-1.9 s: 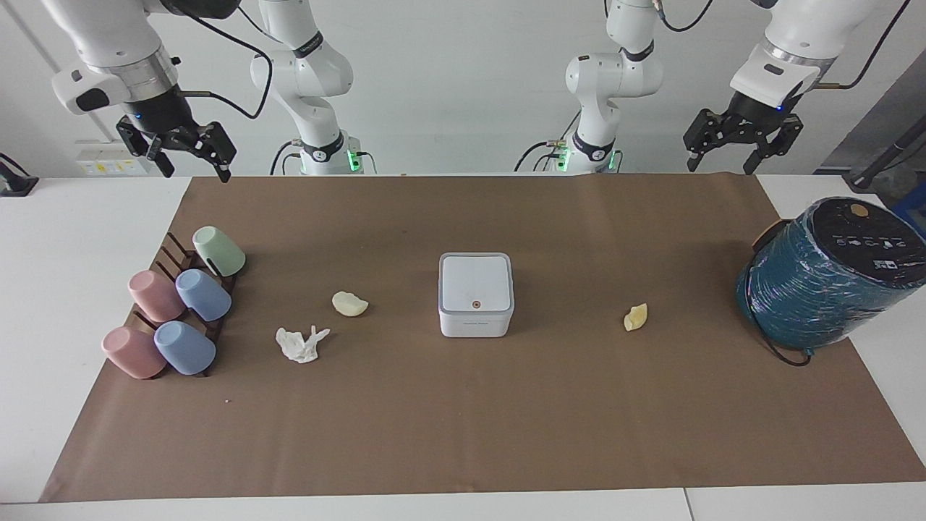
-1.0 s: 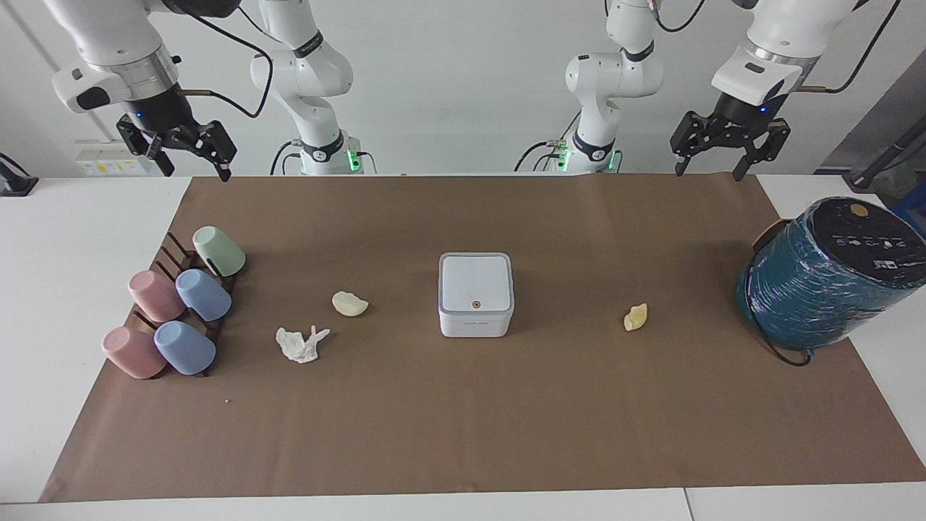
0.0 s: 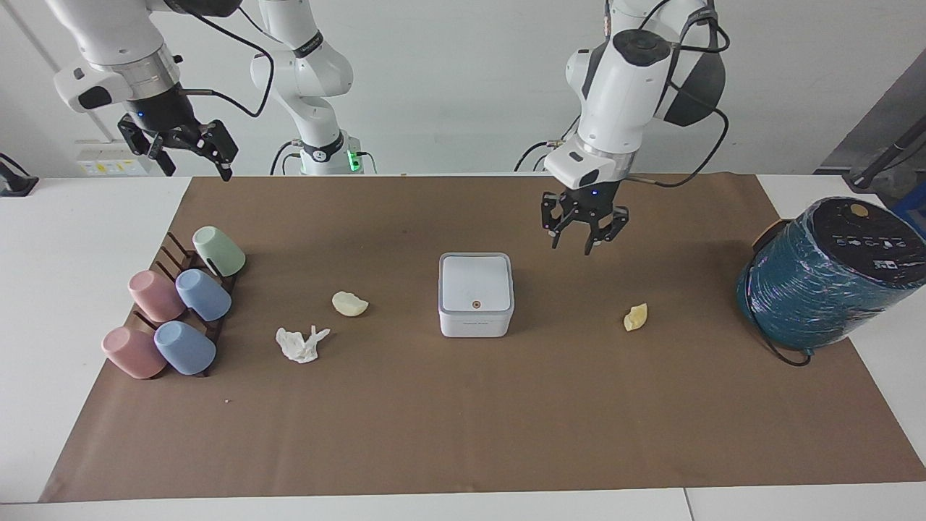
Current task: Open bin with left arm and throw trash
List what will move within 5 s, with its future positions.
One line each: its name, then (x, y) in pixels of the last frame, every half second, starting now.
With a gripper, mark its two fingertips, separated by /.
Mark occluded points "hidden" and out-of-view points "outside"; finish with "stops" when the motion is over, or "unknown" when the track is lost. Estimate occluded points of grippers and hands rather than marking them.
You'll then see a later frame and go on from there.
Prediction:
robot's left gripper: (557, 244)/(590, 251) (516, 279)/(516, 279) (488, 301)/(489, 301) (477, 306)/(478, 307) (474, 307)/(475, 308) (475, 303)/(476, 303) (496, 265)/(496, 265) (555, 230)/(556, 230) (604, 237)/(637, 241) (638, 256)/(687, 261) (641, 295)/(686, 298)
robot's right gripper: (173, 173)/(226, 177) (173, 172)/(226, 177) (173, 172)/(226, 177) (174, 172)/(226, 177) (174, 172)/(226, 177) (174, 172)/(226, 177) (175, 173)/(227, 178) (208, 242)/(259, 243) (243, 328)/(290, 324) (274, 347)/(315, 330) (278, 347)/(316, 329)

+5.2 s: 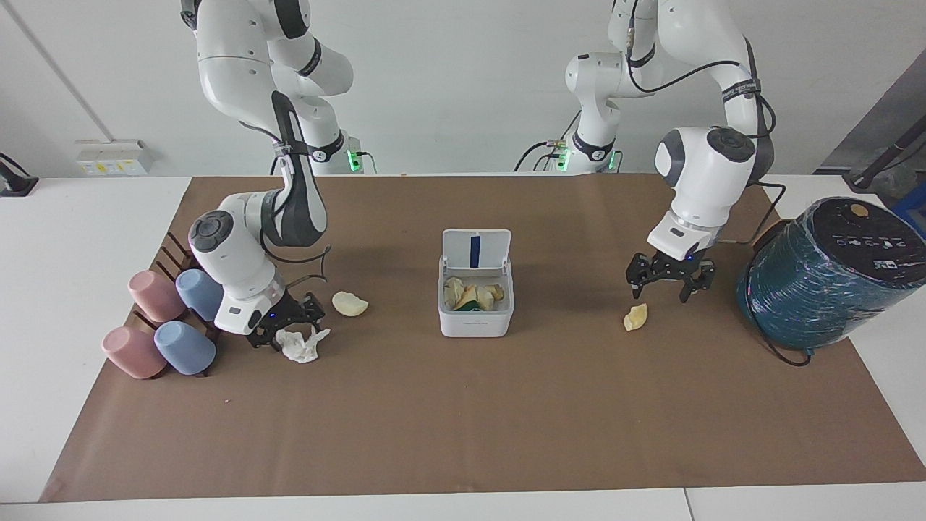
crumpled white tissue: (299, 344) (310, 346) (316, 333) (379, 304) (453, 287) (471, 291) (470, 298) stops
yellow scrap: (635, 317) (635, 317) (638, 318) (649, 320) (678, 307) (650, 298) (577, 294) (507, 289) (485, 286) (489, 288) (491, 293)
robot's left gripper: (638, 298)/(682, 301) (626, 316)/(666, 320) (626, 320)/(652, 322) (646, 322)/(651, 323) (678, 307)/(682, 307) (660, 294)/(665, 294) (575, 294)/(580, 295) (498, 288)/(502, 289) (461, 279)/(483, 285) (461, 267)/(503, 278) (486, 265)/(529, 273)
robot's right gripper: (279, 348)/(317, 330) (300, 344)/(307, 341) (307, 333)/(311, 332) (371, 296)/(375, 296) (456, 279)/(460, 279) (467, 279)/(479, 279) (446, 277)/(485, 276) (349, 302)/(392, 297) (319, 311)/(358, 296) (328, 309)/(358, 295) (341, 305)/(348, 302)

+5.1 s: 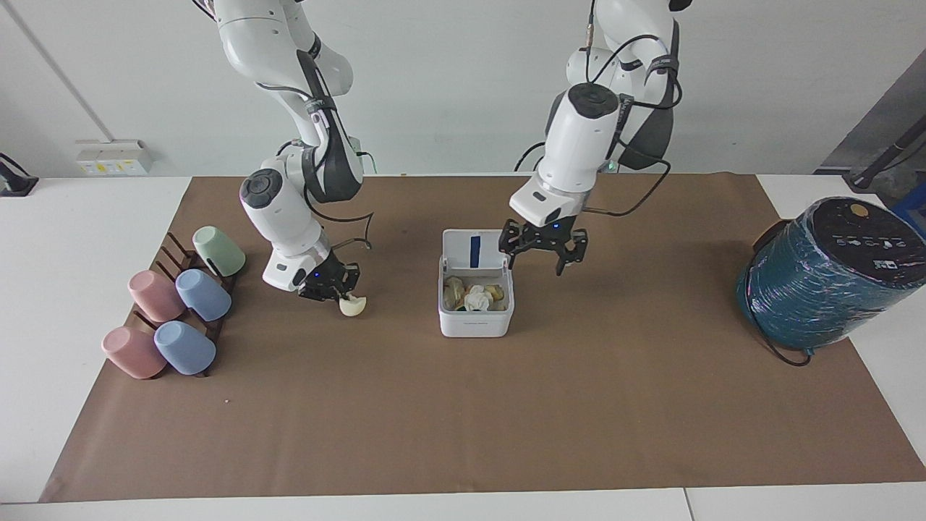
cream-coloured scrap: (352, 304) (350, 288) (428, 281) (472, 285) (466, 292) (456, 295) stops
robot's left gripper: (511, 267)/(555, 273) (620, 254)/(668, 258) (687, 220)/(738, 224) (686, 191)/(738, 195) (681, 187)/(731, 191) (679, 186)/(729, 192) (680, 186)/(730, 191) (686, 187)/(737, 191) stops
robot's right gripper: (342, 304)/(347, 302) (342, 283)/(346, 283) (437, 273)/(440, 272) (468, 277)/(471, 276) (458, 278)/(481, 275) (436, 279)/(477, 275) (340, 295)/(387, 296) (283, 253)/(332, 259) (223, 200)/(271, 213) (187, 173)/(234, 188) (140, 161)/(191, 170)

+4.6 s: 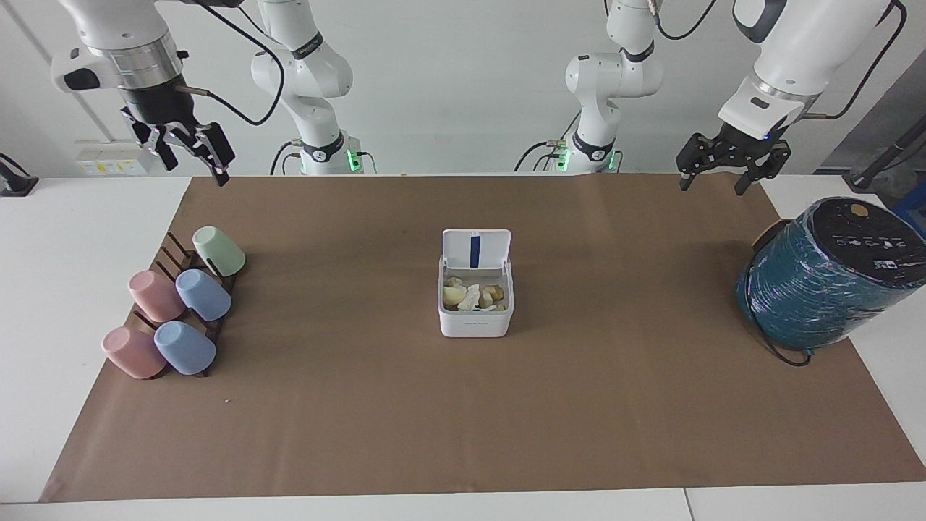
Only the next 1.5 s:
robot's right gripper: (177, 169)/(224, 183) (134, 162)/(186, 170) (143, 164)/(195, 171) (154, 163)/(204, 169)

